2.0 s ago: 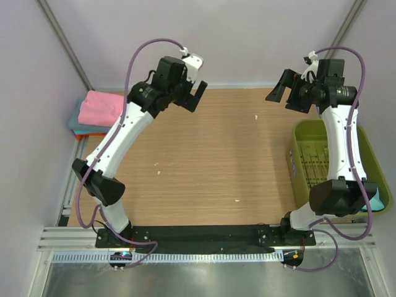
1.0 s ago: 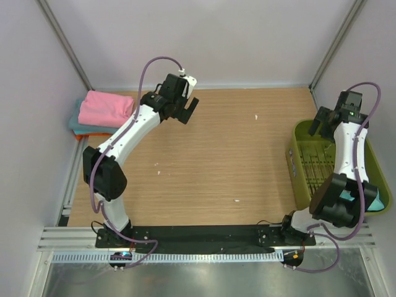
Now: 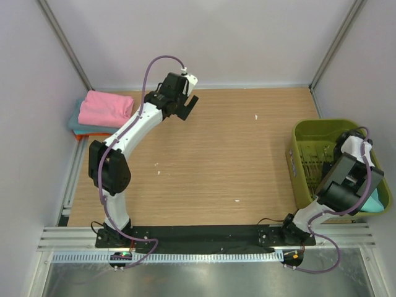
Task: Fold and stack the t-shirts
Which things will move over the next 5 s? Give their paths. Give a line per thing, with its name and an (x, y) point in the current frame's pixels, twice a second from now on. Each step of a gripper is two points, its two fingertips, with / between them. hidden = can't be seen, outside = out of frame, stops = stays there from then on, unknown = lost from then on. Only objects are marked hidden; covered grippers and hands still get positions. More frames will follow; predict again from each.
turquoise t-shirt: (359, 199) (347, 199) (338, 132) (275, 96) (218, 122) (204, 129) (204, 129) (204, 129) (204, 129) (203, 131) (203, 133)
robot's left gripper: (164, 100)/(183, 112) (164, 99)/(182, 111) (155, 97)/(174, 107) (132, 87)/(155, 94) (131, 94)/(154, 101) (151, 115)/(166, 115) (148, 121)/(162, 117) (147, 124)/(161, 120) (147, 124)/(161, 120) (147, 124)/(161, 121) (129, 120)/(145, 116)
robot's right gripper: (329, 195)/(354, 199) (334, 197)/(335, 197) (353, 102)/(353, 102) (278, 62)/(278, 62) (255, 83)/(272, 79) (219, 118)/(230, 108) (189, 101)/(199, 94) (188, 107)/(197, 101) (189, 115)/(198, 109) (192, 115)/(195, 113) (162, 86)/(166, 81)

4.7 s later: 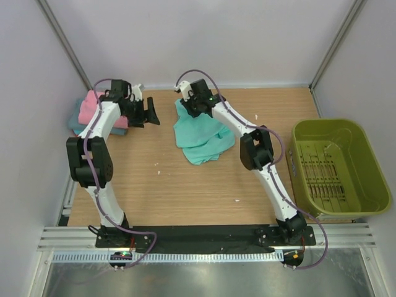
turquoise t-shirt: (203, 132) (203, 133) (202, 134) (202, 134) (203, 133) (198, 127) (193, 116) (207, 115) (225, 133) stops
robot's left gripper: (144, 126)/(159, 123) (129, 119)/(145, 115) (129, 117)/(147, 115) (129, 123)/(147, 121) (128, 123)/(147, 121) (128, 123)/(146, 121) (124, 122)/(143, 120) (129, 124)/(147, 122) (138, 127)/(154, 125) (138, 130)/(154, 127) (138, 131)/(154, 128)
robot's right gripper: (188, 114)/(190, 111) (165, 79)/(179, 63) (179, 123)/(188, 111) (184, 119)/(193, 107) (196, 116)/(202, 110) (192, 112)/(192, 112) (170, 68)/(170, 68) (243, 110)/(248, 107) (221, 90)/(228, 86) (208, 105)/(214, 102) (206, 102)/(212, 99)

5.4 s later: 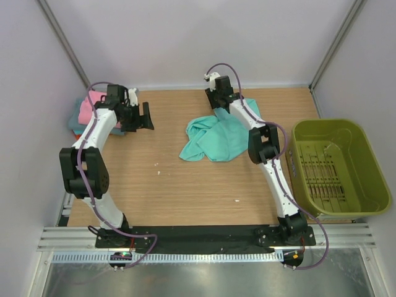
turquoise t-shirt: (225, 133) (225, 133) (217, 119) (212, 118) (213, 118) (214, 117) (215, 117) (216, 115) (217, 104) (218, 119) (212, 148)
robot's left gripper: (137, 131)/(153, 128) (139, 131)/(154, 129) (168, 127)/(181, 127) (177, 135)/(188, 134) (182, 135)/(192, 135) (187, 144)/(197, 145) (188, 137)/(196, 139) (187, 137)/(187, 137) (162, 95)/(163, 96) (154, 105)/(155, 107) (167, 127)/(170, 131)
robot's right gripper: (210, 104)/(216, 101) (216, 100)/(216, 100) (222, 57)/(222, 57) (220, 56)/(220, 55) (219, 60)/(219, 59) (228, 52)/(228, 52) (227, 54)/(227, 54) (228, 57)/(229, 57) (260, 34)/(261, 34) (263, 82)/(263, 82) (244, 112)/(244, 112)

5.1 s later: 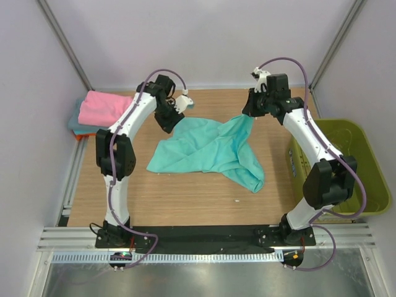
robot's left gripper: (166, 127)/(170, 132) (139, 154)/(145, 166) (146, 157)/(150, 167) (148, 159)/(152, 168) (148, 163)/(151, 172) (150, 165)/(152, 169) (149, 168)/(149, 168) (146, 160)/(146, 160) (149, 160)/(149, 160) stops
robot's right gripper: (244, 111)/(245, 111) (248, 109)/(248, 109) (249, 109)/(249, 109) (249, 110)/(249, 110) (249, 109)/(249, 109) (249, 109)/(249, 109) (249, 108)/(249, 108) (240, 127)/(240, 127) (223, 119)/(229, 117) (230, 119)/(231, 113) (227, 127)/(226, 121)

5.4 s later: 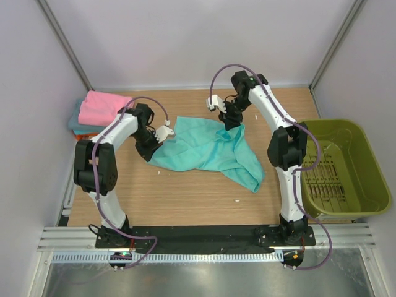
turquoise t-shirt: (209, 150) (209, 150) (209, 150) (209, 150) (210, 148) (210, 119) (213, 86) (225, 88) (215, 129) (212, 165) (210, 152)
robot's left gripper: (149, 161)/(149, 161) (149, 161)/(149, 161) (149, 161)/(149, 161) (149, 161)/(149, 161) (149, 157)/(149, 157) (141, 104)/(142, 105) (140, 67)/(140, 67) (102, 44)/(102, 44) (109, 59)/(110, 59) (146, 118)/(146, 119) (155, 108)/(155, 108)
robot's right gripper: (226, 130)/(225, 124) (226, 129)/(226, 127) (227, 129)/(226, 128) (229, 132)/(228, 130) (225, 117)/(225, 117) (256, 72)/(256, 72) (277, 37)/(277, 37) (322, 31)/(322, 31) (313, 41)/(313, 41) (255, 90)/(255, 90) (245, 83)/(245, 83)

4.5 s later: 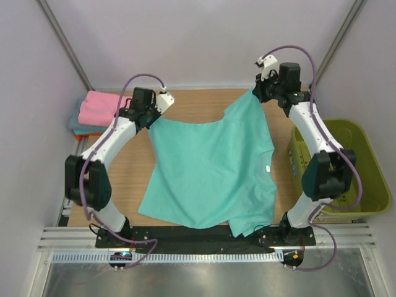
turquoise t-shirt: (212, 168) (210, 151) (207, 145) (207, 147) (208, 155) (208, 158) stops
robot's left gripper: (148, 118)/(148, 118) (155, 107)/(155, 107) (150, 104)/(150, 104) (147, 107)/(147, 107) (145, 125)/(145, 125) (143, 131)/(144, 131) (137, 142)/(144, 147) (140, 128)/(148, 132) (152, 141)/(153, 142) stops
robot's right gripper: (254, 92)/(254, 92) (246, 83)/(246, 83) (248, 85)/(248, 85) (250, 93)/(250, 93) (251, 110)/(251, 110) (252, 121)/(252, 121) (249, 136)/(252, 134) (244, 128)/(247, 126) (230, 128)/(232, 126) (223, 140)/(225, 139) (222, 154)/(224, 152)

